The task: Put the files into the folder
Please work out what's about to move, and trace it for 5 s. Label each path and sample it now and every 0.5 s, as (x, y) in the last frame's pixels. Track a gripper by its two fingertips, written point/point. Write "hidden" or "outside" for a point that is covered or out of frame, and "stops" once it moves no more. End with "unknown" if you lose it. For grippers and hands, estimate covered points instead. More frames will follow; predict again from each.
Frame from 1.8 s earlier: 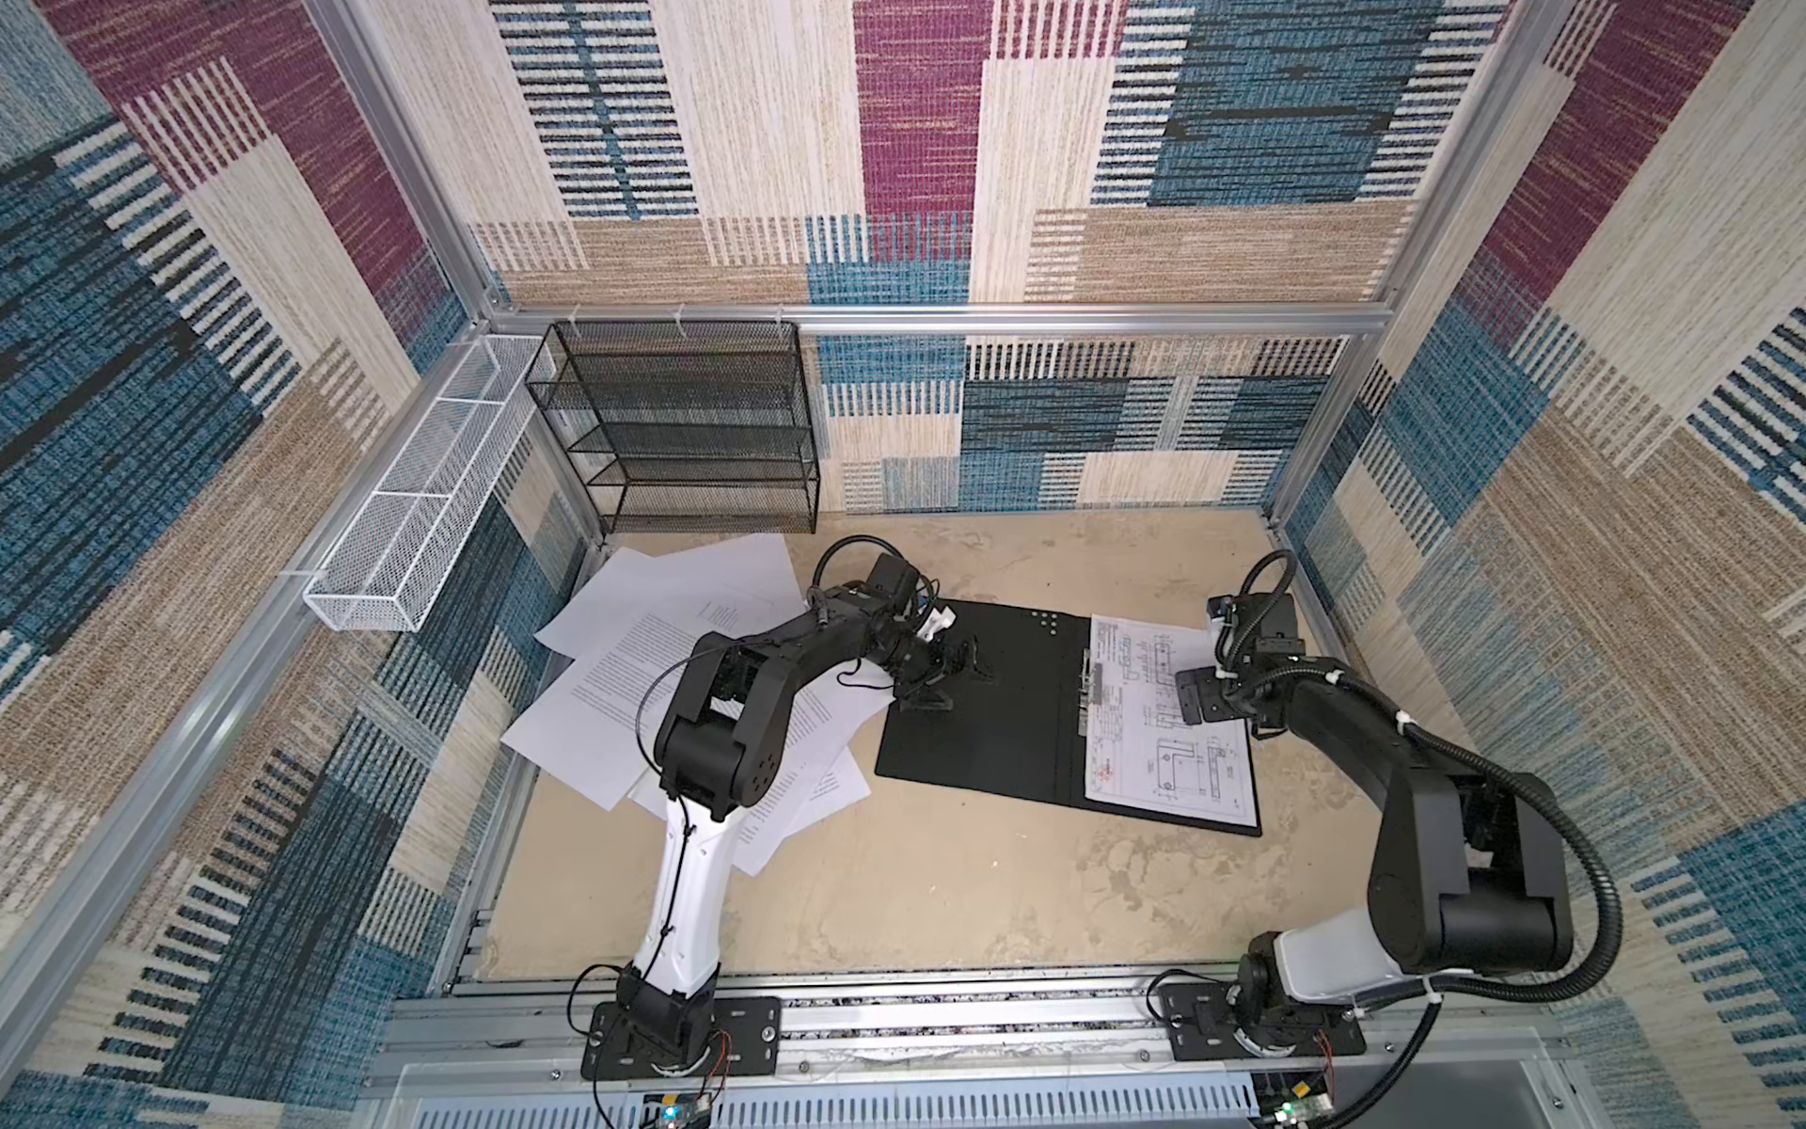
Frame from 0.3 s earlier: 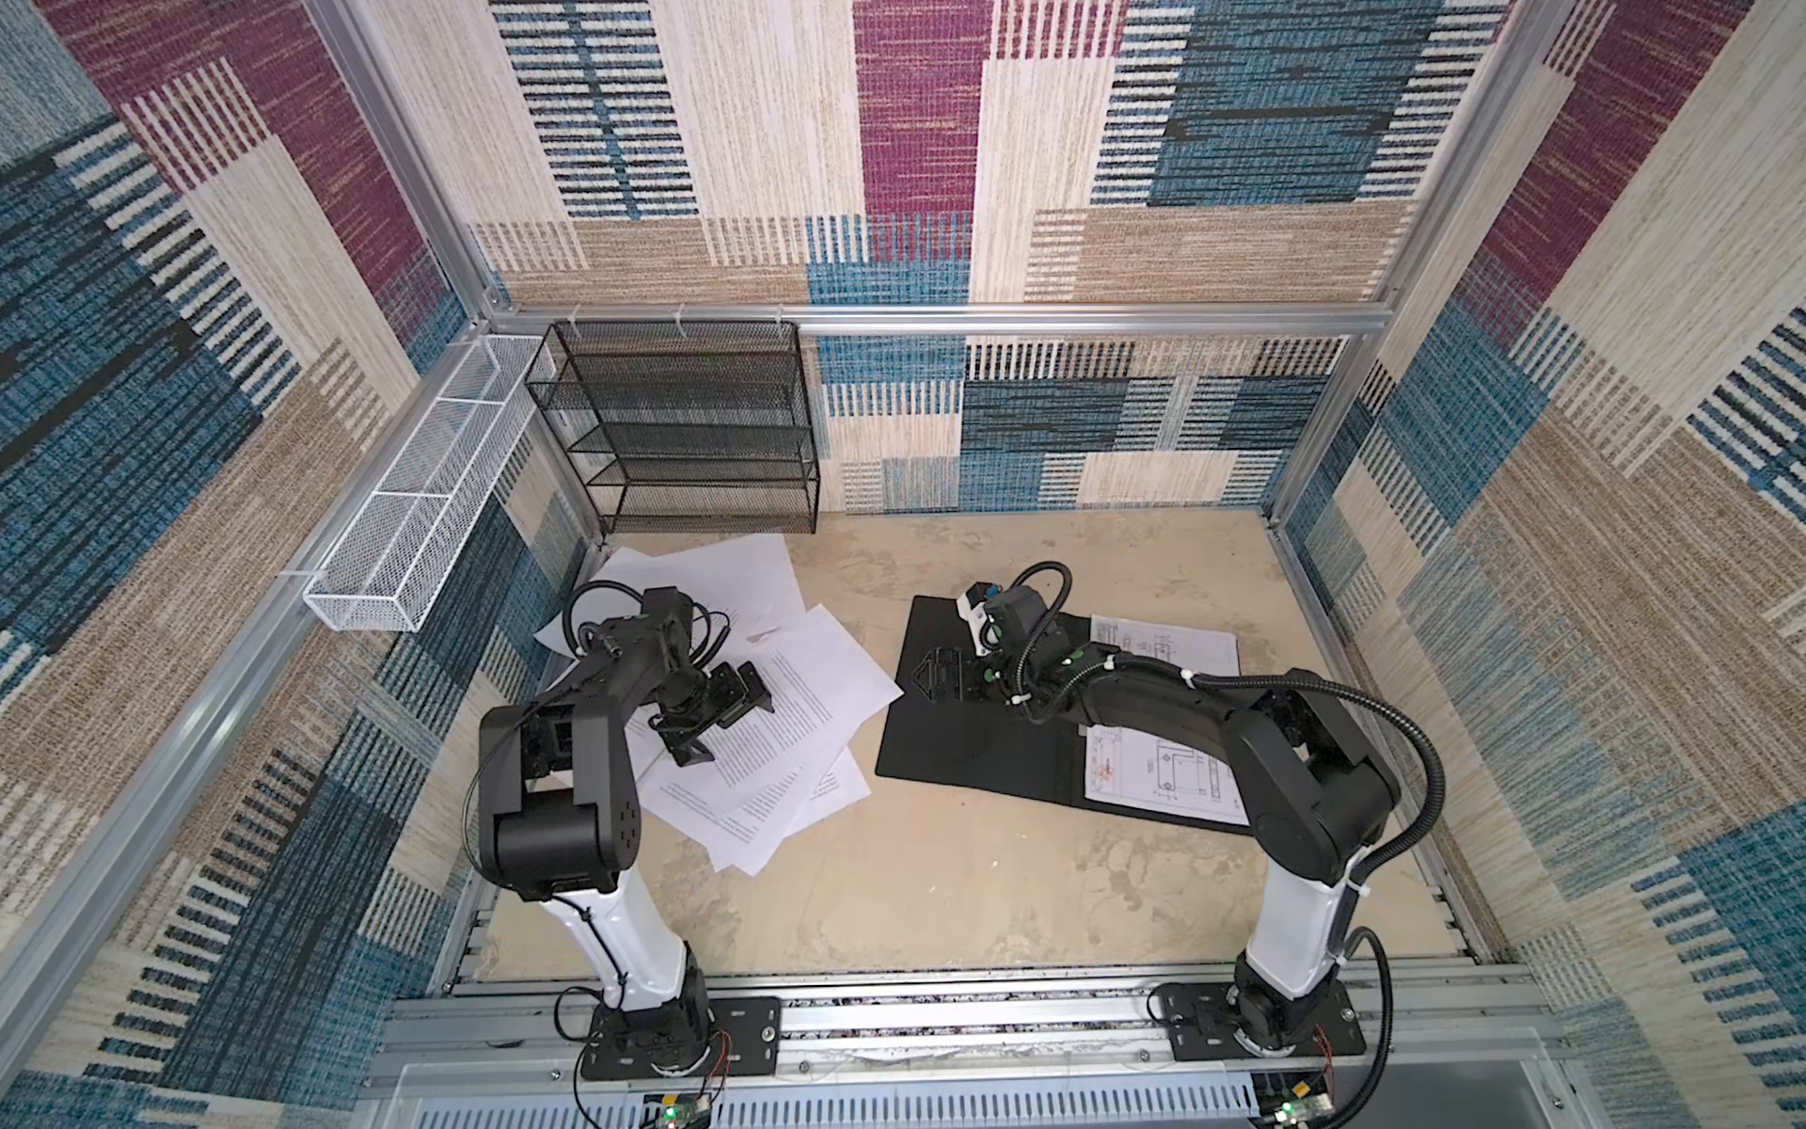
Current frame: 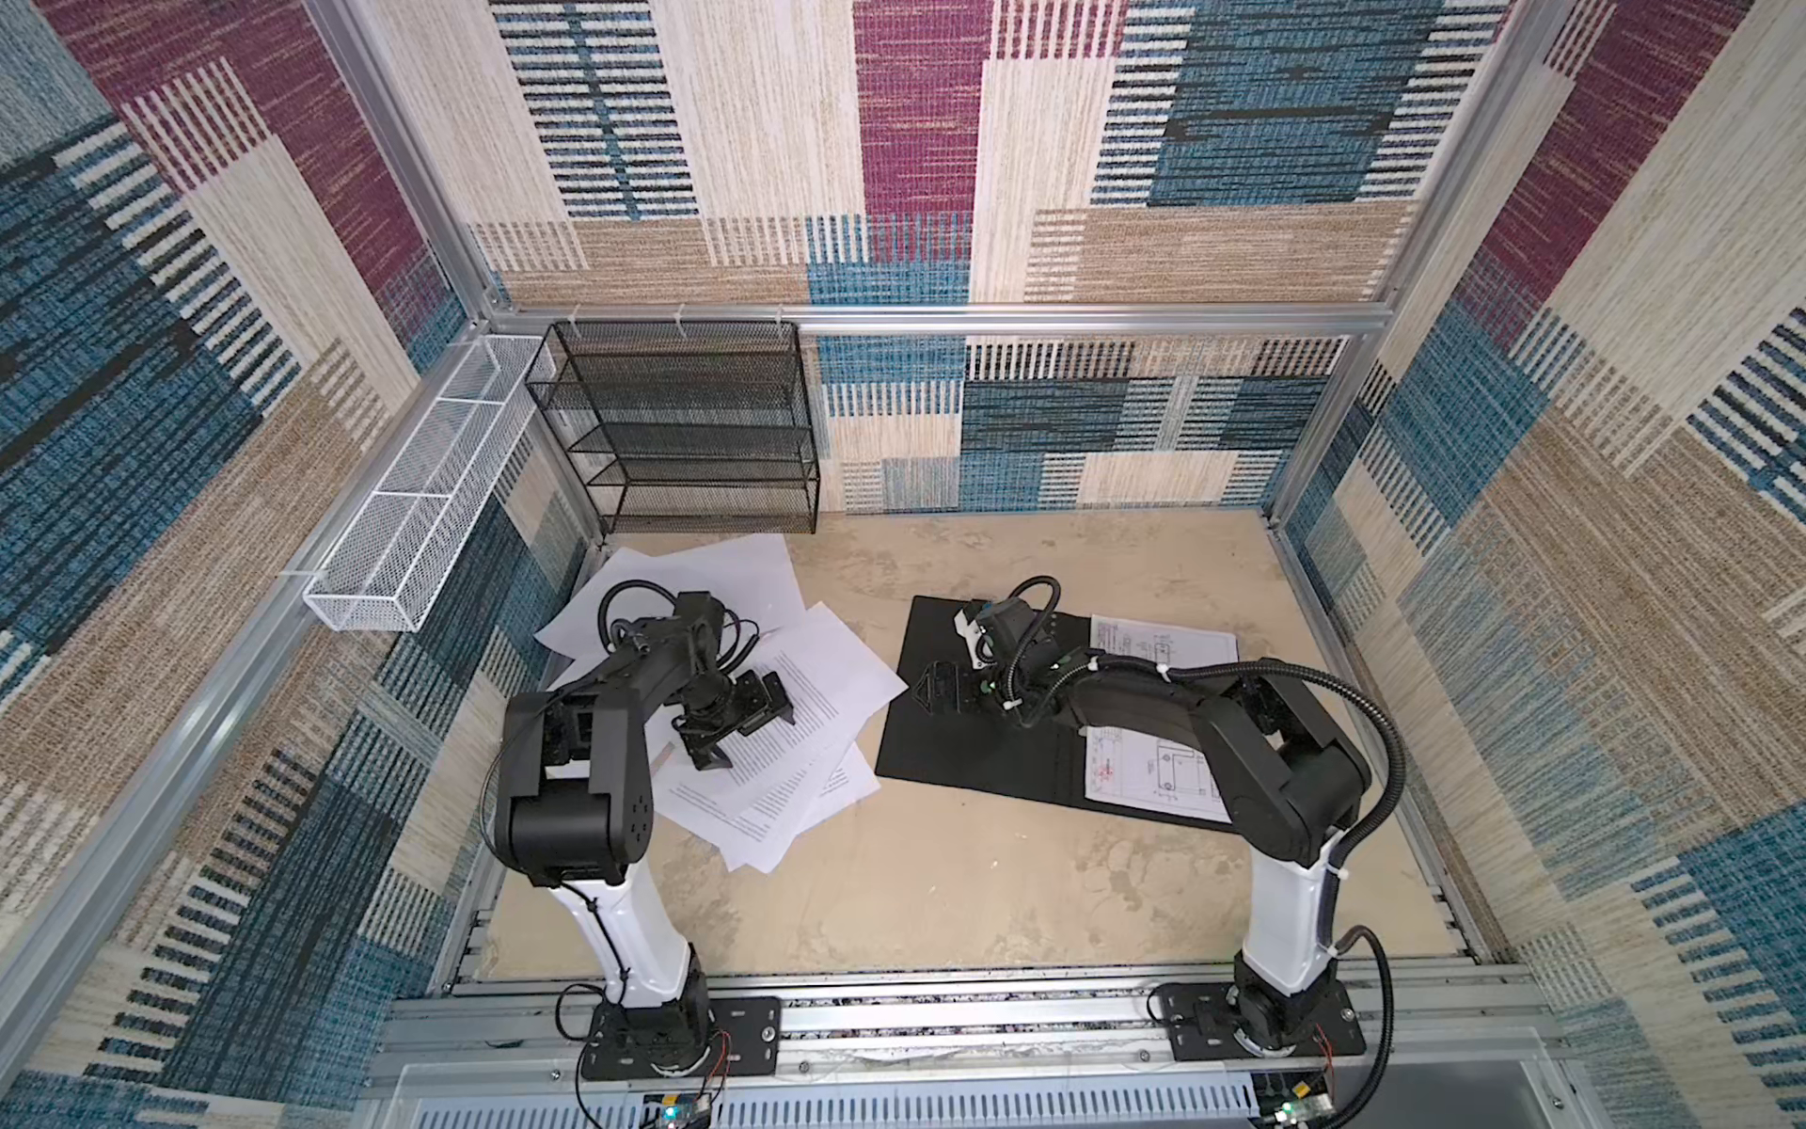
printed text sheet: (796, 703) (847, 700) (838, 697) (835, 697) (835, 697) (833, 697) (835, 697) (835, 697) (849, 699) (871, 704) (875, 706)
printed text sheet: (762, 748) (827, 745) (841, 748) (841, 748) (841, 748) (841, 748) (841, 748) (841, 748) (857, 748) (885, 748) (889, 748)
printed text sheet: (751, 754) (827, 748) (841, 745) (841, 745) (841, 745) (841, 745) (841, 745) (841, 745) (856, 746) (881, 748) (883, 748)
left gripper: (790, 711)/(725, 768) (872, 737)/(801, 779) (878, 692)/(819, 739) (838, 675)/(782, 720) (835, 677)/(782, 720) (835, 677)/(782, 720) (833, 675)/(782, 720) (832, 675)/(782, 720) (843, 672)/(797, 720) (861, 670)/(823, 720) (863, 672)/(827, 723)
right gripper: (926, 669)/(934, 706) (900, 689)/(926, 711) (894, 675)/(932, 703) (892, 656)/(934, 685) (887, 639)/(936, 678) (861, 610)/(923, 649) (868, 607)/(923, 639) (869, 623)/(923, 652) (867, 643)/(930, 678) (873, 667)/(952, 712) (896, 687)/(976, 734)

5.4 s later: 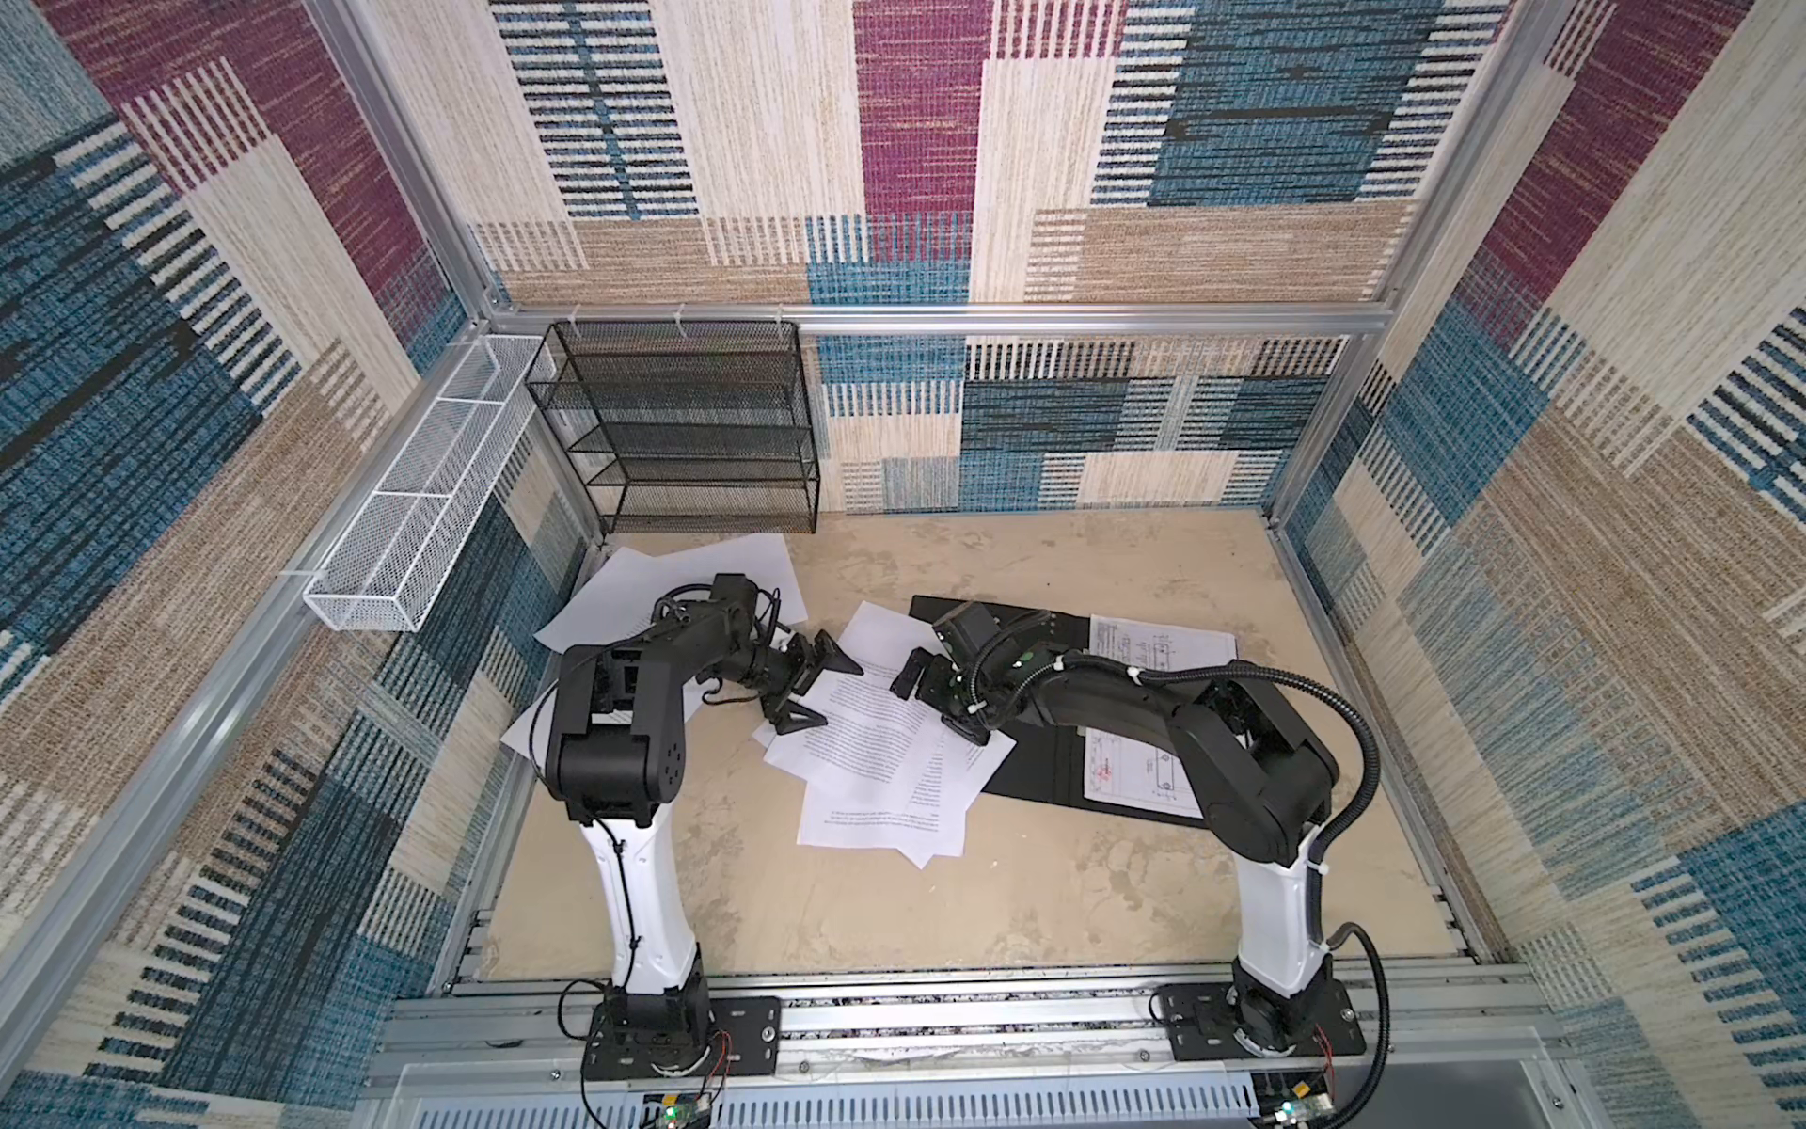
printed text sheet: (875, 706) (878, 703) (883, 697) (883, 700) (883, 703) (879, 694) (872, 677) (1036, 607) (1140, 677) (1153, 695) (1162, 708)
left gripper: (863, 672)/(827, 723) (863, 672)/(830, 725) (863, 672)/(830, 725) (865, 673)/(831, 727) (866, 675)/(832, 728) (865, 668)/(827, 720) (863, 655)/(816, 706) (866, 624)/(816, 663) (903, 672)/(849, 697) (912, 672)/(862, 697) (920, 672)/(872, 698)
right gripper: (892, 692)/(976, 742) (875, 689)/(940, 745) (895, 666)/(937, 720) (896, 673)/(936, 724) (897, 680)/(934, 728) (900, 677)/(922, 704) (895, 649)/(906, 663) (1067, 610)/(1072, 618) (1182, 669)/(1188, 677) (1189, 685)/(1193, 693) (1192, 697)/(1195, 706)

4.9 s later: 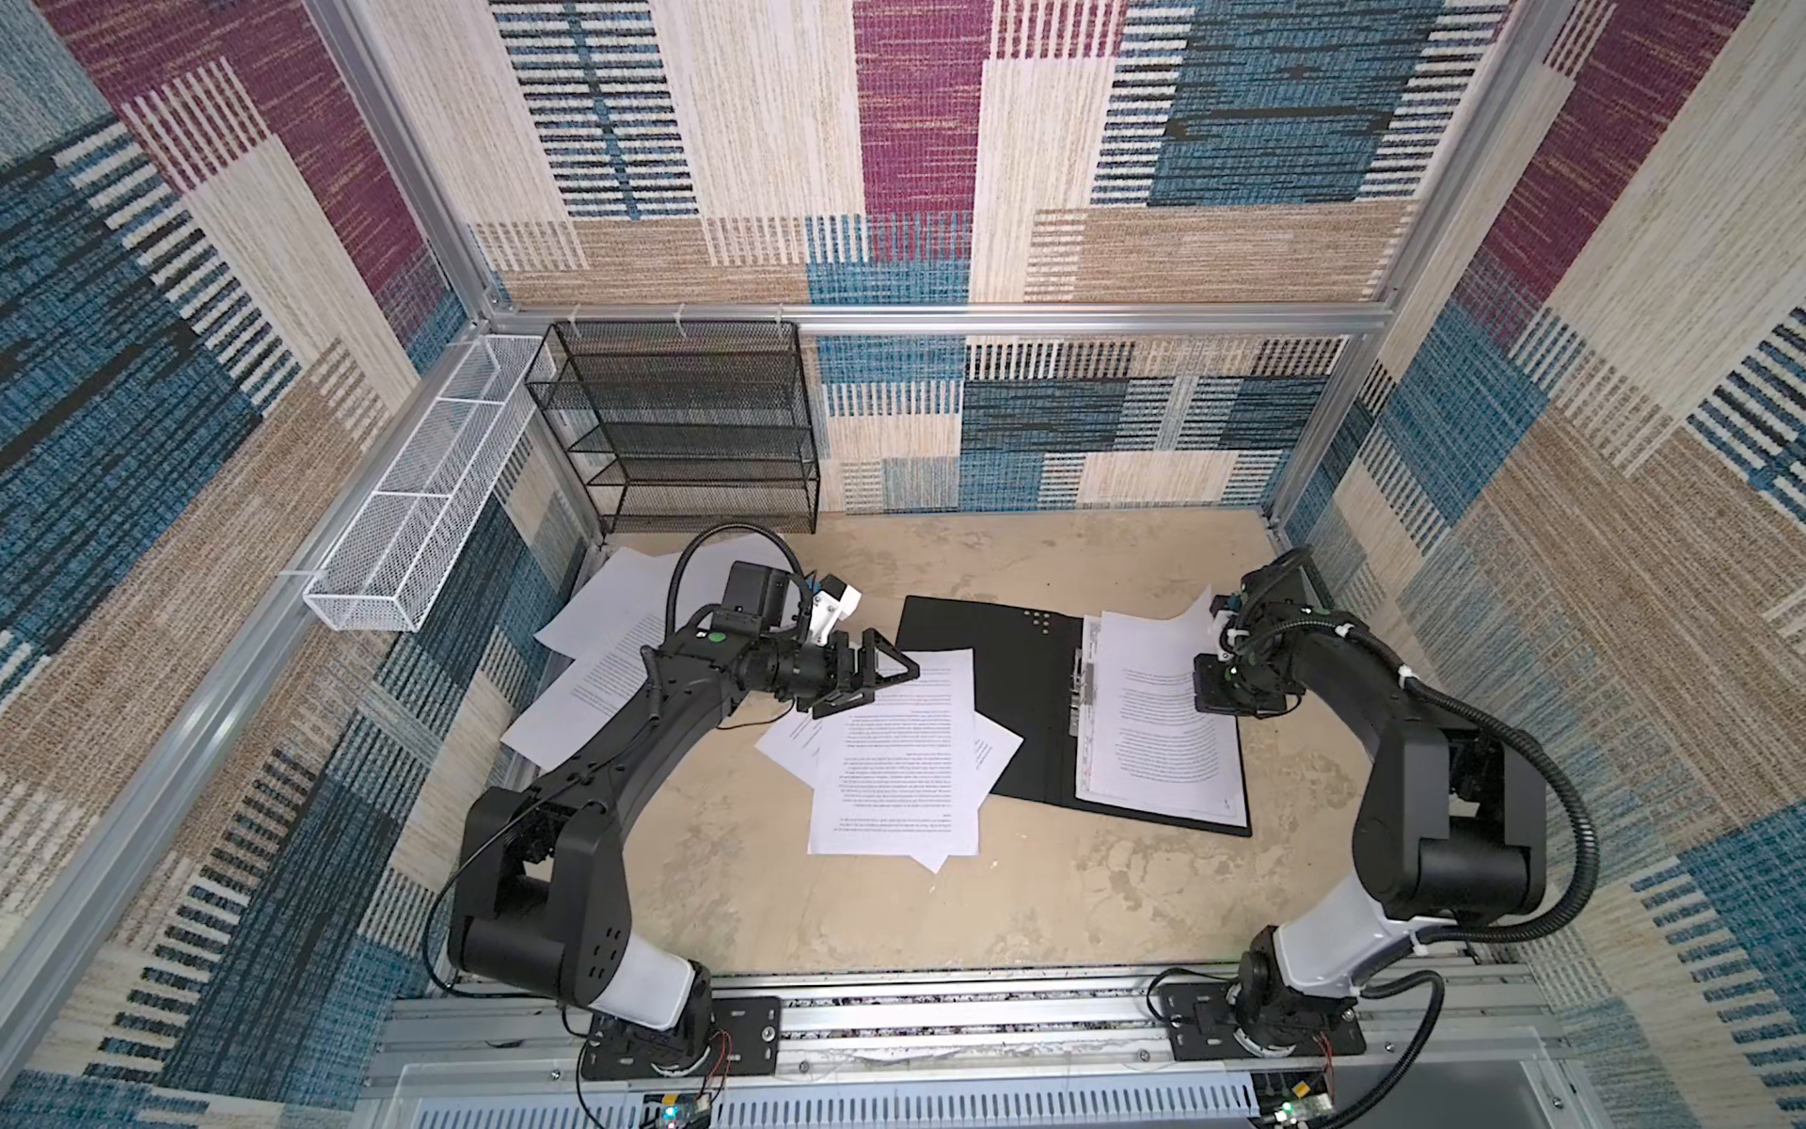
left gripper: (920, 672)/(872, 697) (920, 675)/(872, 703) (920, 676)/(873, 706) (920, 677)/(875, 708) (920, 678)/(875, 709) (920, 680)/(875, 711) (920, 680)/(875, 711) (920, 680)/(875, 711) (905, 684)/(856, 713) (892, 698)/(840, 736) (890, 710)/(842, 757)
right gripper: (1194, 697)/(1196, 706) (1185, 697)/(1188, 708) (1185, 702)/(1188, 713) (1185, 706)/(1188, 717) (1185, 709)/(1187, 720) (1181, 708)/(1184, 723) (1177, 693)/(1179, 723) (1172, 678)/(1175, 723) (1174, 642)/(1184, 683) (1060, 632)/(1068, 671) (965, 650)/(986, 686)

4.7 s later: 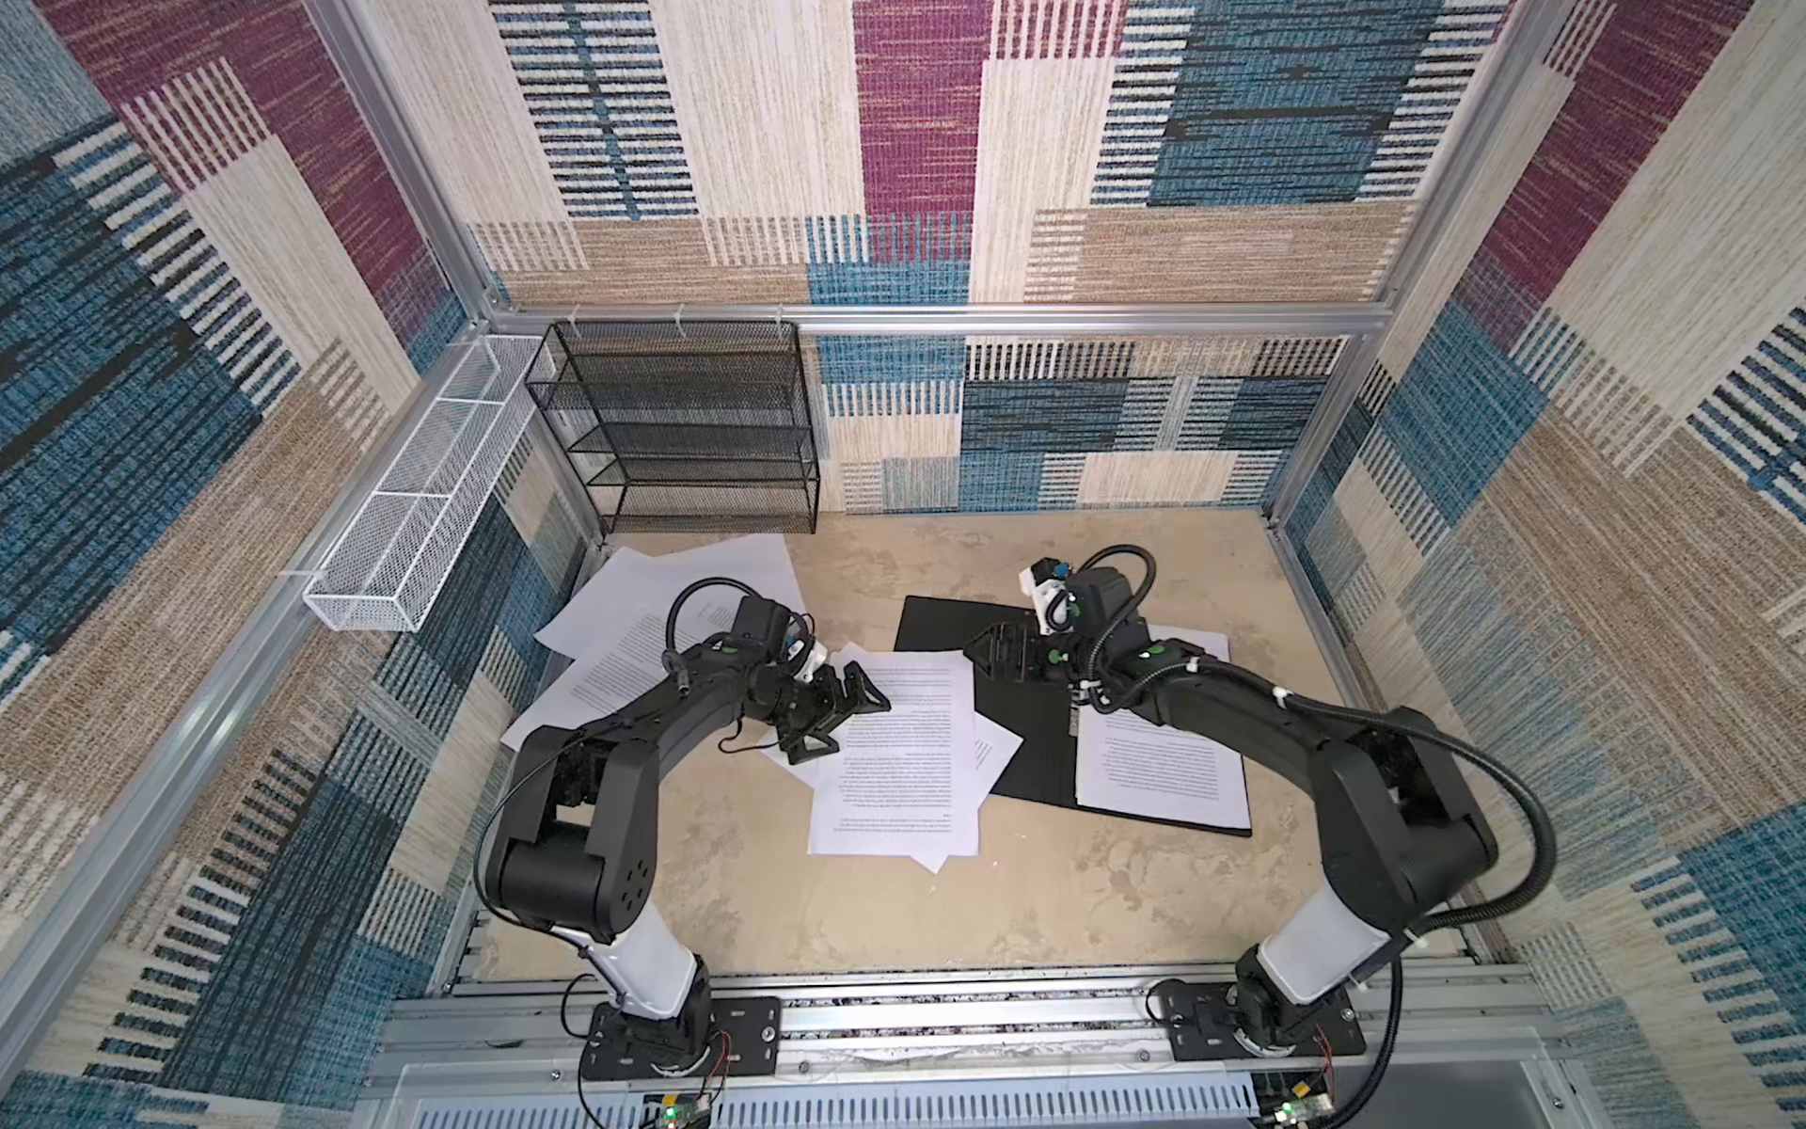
printed text sheet: (895, 751) (899, 751) (898, 749) (893, 743) (896, 745) (897, 745) (897, 745) (927, 682) (1078, 641) (1171, 723) (1171, 723)
left gripper: (889, 706)/(838, 751) (891, 714)/(844, 761) (892, 717)/(847, 765) (889, 715)/(847, 765) (887, 714)/(847, 765) (884, 714)/(847, 765) (883, 711)/(847, 765) (877, 654)/(841, 700) (878, 649)/(835, 686) (878, 675)/(835, 708) (878, 675)/(835, 708)
right gripper: (988, 638)/(990, 677) (949, 658)/(982, 692) (921, 660)/(975, 691) (915, 664)/(976, 700) (917, 686)/(976, 725) (933, 697)/(976, 734) (939, 705)/(955, 723) (961, 646)/(970, 657) (1129, 615)/(1134, 624) (1213, 692)/(1219, 700) (1213, 692)/(1219, 700)

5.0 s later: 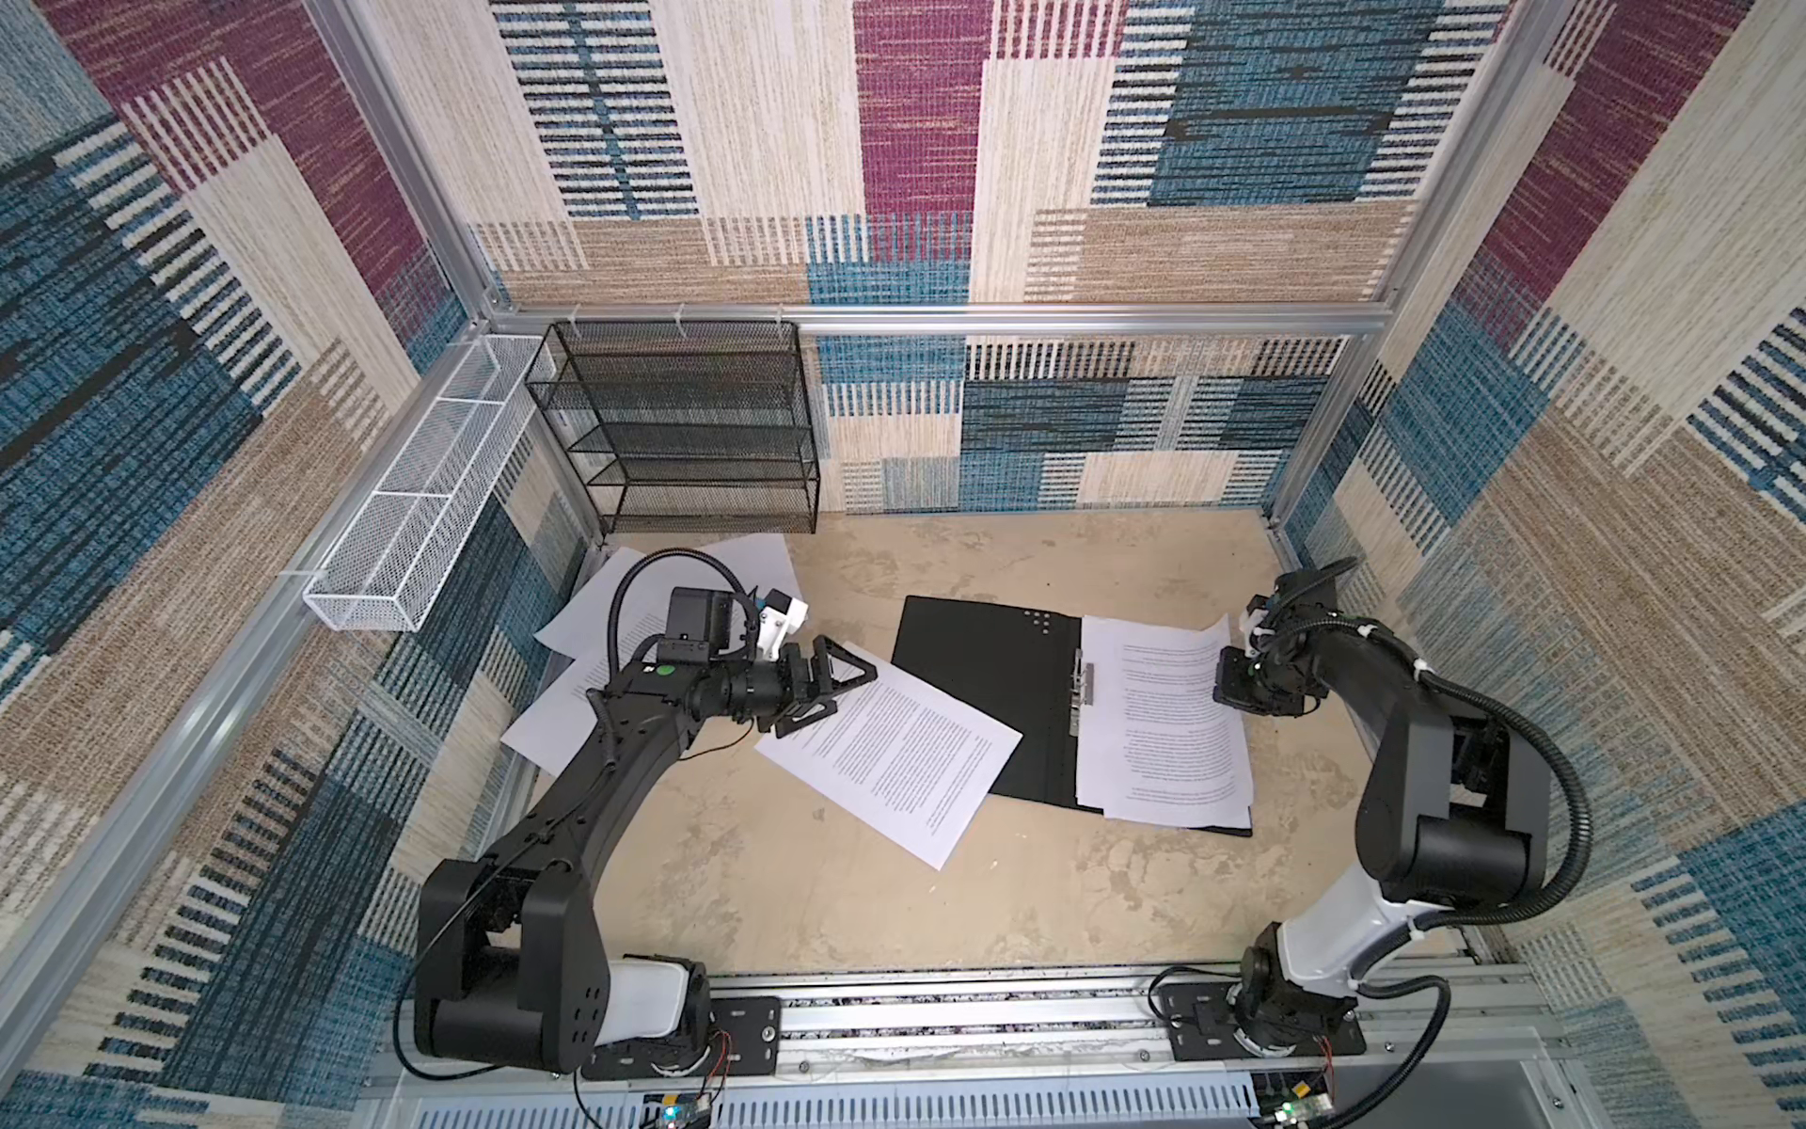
printed text sheet: (1171, 723) (1166, 721) (1161, 720) (1160, 720) (1160, 720) (1160, 720) (1160, 720) (1160, 720) (1160, 720) (1152, 721) (1132, 725)
left gripper: (878, 675)/(835, 708) (876, 675)/(835, 708) (875, 675)/(835, 708) (872, 672)/(835, 706) (871, 671)/(835, 706) (867, 669)/(833, 708) (862, 669)/(828, 711) (851, 689)/(803, 735) (864, 692)/(816, 741) stops
right gripper: (1213, 692)/(1219, 700) (1203, 690)/(1209, 698) (1195, 690)/(1200, 699) (1190, 694)/(1196, 703) (1184, 691)/(1199, 705) (1167, 686)/(1228, 713) (1203, 670)/(1263, 707) (1186, 619)/(1240, 667) (1038, 666)/(1080, 697) (928, 699)/(964, 717) (897, 700)/(935, 714)

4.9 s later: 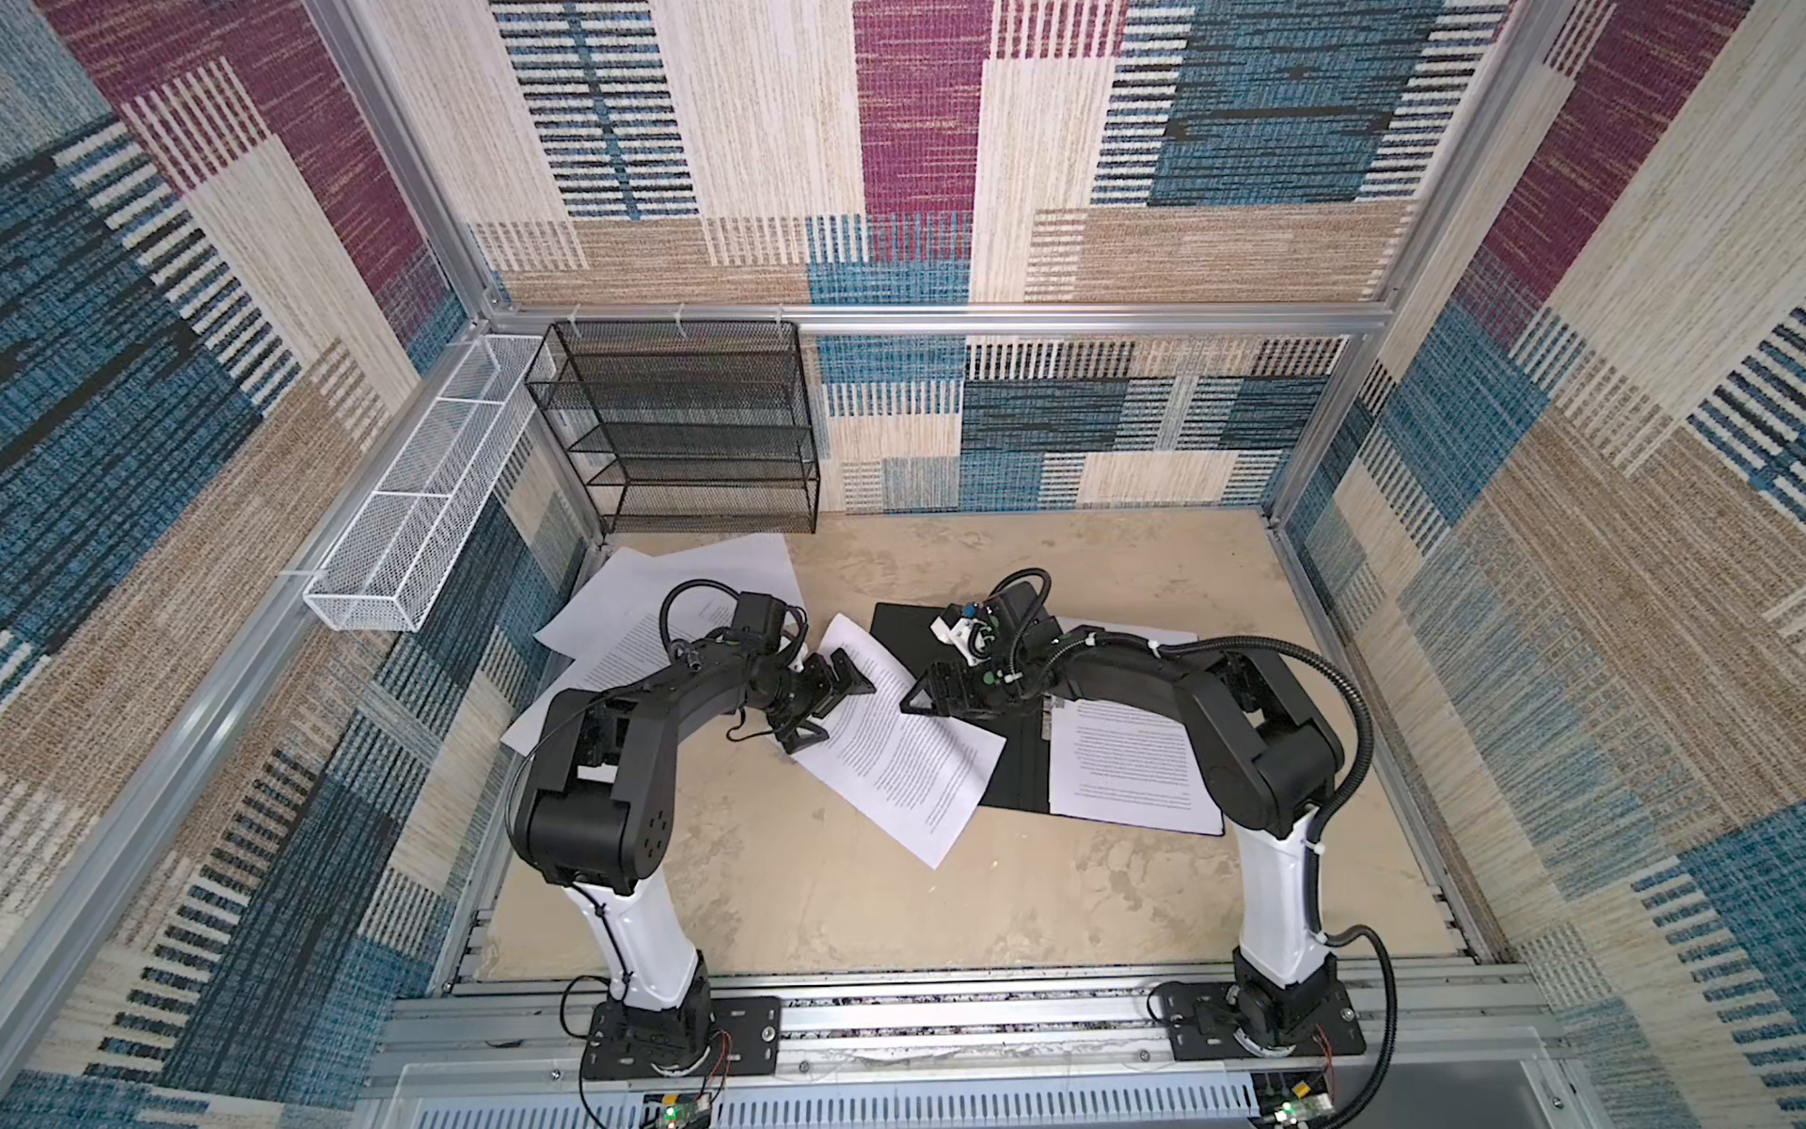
printed text sheet: (889, 739) (896, 743) (887, 744) (861, 741) (852, 739) (849, 741) (848, 741) (849, 739) (849, 739) (912, 725) (1069, 688)
left gripper: (875, 692)/(830, 739) (873, 690)/(830, 739) (865, 689)/(816, 736) (850, 692)/(786, 727) (844, 697)/(770, 720) (844, 697)/(770, 720) (844, 697)/(770, 720) (843, 697)/(770, 720) (841, 697)/(770, 720) (854, 683)/(787, 707) (888, 648)/(828, 674)
right gripper: (900, 703)/(940, 717) (883, 689)/(917, 705) (887, 681)/(920, 695) (918, 695)/(952, 706) (928, 728)/(959, 739) (909, 728)/(945, 738) (888, 715)/(926, 723) (873, 694)/(902, 702) (873, 693)/(891, 698) (944, 684)/(954, 688) (1109, 664)/(1118, 673)

